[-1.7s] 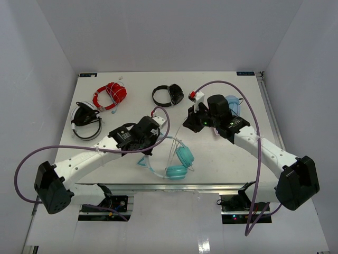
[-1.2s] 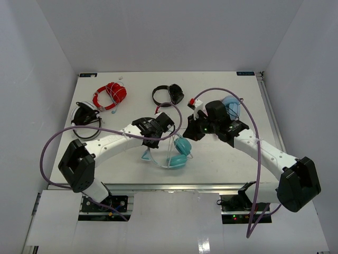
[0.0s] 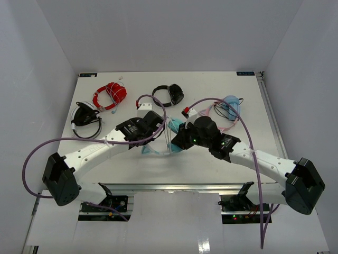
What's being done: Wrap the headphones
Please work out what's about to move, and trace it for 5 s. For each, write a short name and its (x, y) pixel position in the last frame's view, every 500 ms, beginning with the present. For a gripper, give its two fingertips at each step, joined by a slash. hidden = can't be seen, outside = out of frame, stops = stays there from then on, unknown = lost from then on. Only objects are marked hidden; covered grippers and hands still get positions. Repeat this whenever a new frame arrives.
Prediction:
teal cat-ear headphones: (164, 136) (163, 127) (163, 123) (163, 124) (162, 126) (162, 126) (162, 126) (162, 127) (163, 126) stops
robot's left gripper: (143, 135)/(145, 135) (140, 129)/(142, 129) (137, 124)/(139, 124) (137, 126)/(139, 126) (138, 127)/(139, 127) (138, 127)/(140, 126) (138, 127)/(140, 126) (139, 127)/(141, 127) (141, 128)/(142, 127) (141, 128)/(142, 128) (145, 130)/(147, 130)
robot's right gripper: (172, 141)/(172, 141) (171, 141)/(174, 139) (182, 142)/(185, 139) (180, 117)/(183, 115) (176, 117)/(180, 115) (177, 123)/(181, 121) (176, 125)/(180, 123) (176, 126)/(176, 126) (172, 135)/(172, 135) stops

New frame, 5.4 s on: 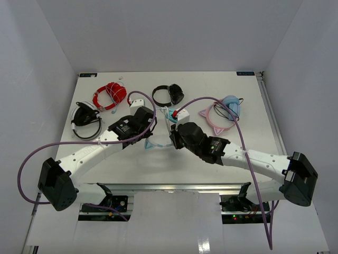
teal cat-ear headphones: (165, 128) (166, 128) (166, 126) (166, 126) (168, 129) (176, 131) (184, 138) (191, 138) stops
robot's left gripper: (145, 131)/(147, 130) (145, 131)/(147, 131) (145, 129)/(147, 129) (144, 129)/(145, 129) (147, 131)/(148, 131) (156, 131)/(158, 131) (166, 137)/(167, 137) (174, 136)/(175, 136) (175, 135)/(178, 135) (171, 134)/(182, 135) (165, 126)/(181, 127)
robot's right gripper: (171, 136)/(172, 135) (170, 136)/(173, 135) (172, 137)/(177, 134) (187, 139)/(193, 136) (185, 130)/(190, 128) (206, 128)/(211, 126) (205, 130)/(211, 128) (206, 129)/(212, 128) (206, 130)/(212, 128) (206, 130)/(212, 128) (202, 132)/(212, 129)

